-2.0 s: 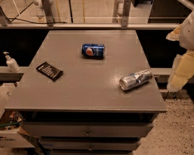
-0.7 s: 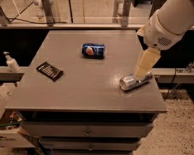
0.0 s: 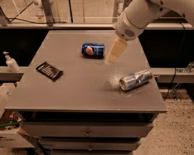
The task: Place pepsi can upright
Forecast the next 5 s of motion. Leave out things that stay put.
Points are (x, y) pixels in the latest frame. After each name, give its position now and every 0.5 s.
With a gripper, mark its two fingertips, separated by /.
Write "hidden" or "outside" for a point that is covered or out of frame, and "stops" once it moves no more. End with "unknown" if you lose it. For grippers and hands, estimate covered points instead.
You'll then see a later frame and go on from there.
blue pepsi can: (93, 50) (93, 50) (93, 50) (93, 50) (93, 50) (93, 50) (93, 50) (93, 50) (93, 50) (93, 49) (94, 45)
robot gripper with yellow fingers: (108, 63)/(114, 27) (107, 63)/(112, 27) (102, 62)/(106, 26) (96, 59)/(101, 25) (91, 55)/(97, 25) (89, 57)/(94, 28) (88, 58)/(92, 31) (87, 58)/(91, 34) (88, 57)/(90, 39) (89, 55)/(91, 41) (89, 51)/(91, 38)

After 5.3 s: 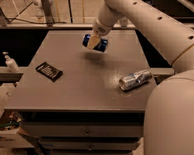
blue pepsi can: (95, 43) (90, 37) (83, 34) (85, 35) (86, 38) (86, 41) (85, 44) (86, 44) (89, 43) (91, 42) (92, 42)
robot gripper with yellow fingers: (89, 48)/(92, 36) (84, 40)/(87, 29) (77, 35)/(81, 26) (79, 35)/(83, 27) (80, 38)/(85, 30) (80, 42)/(85, 33) (80, 45)/(85, 36) (81, 46)/(85, 35) (84, 46)/(89, 34) (88, 49)/(95, 32) (94, 51)/(103, 29)

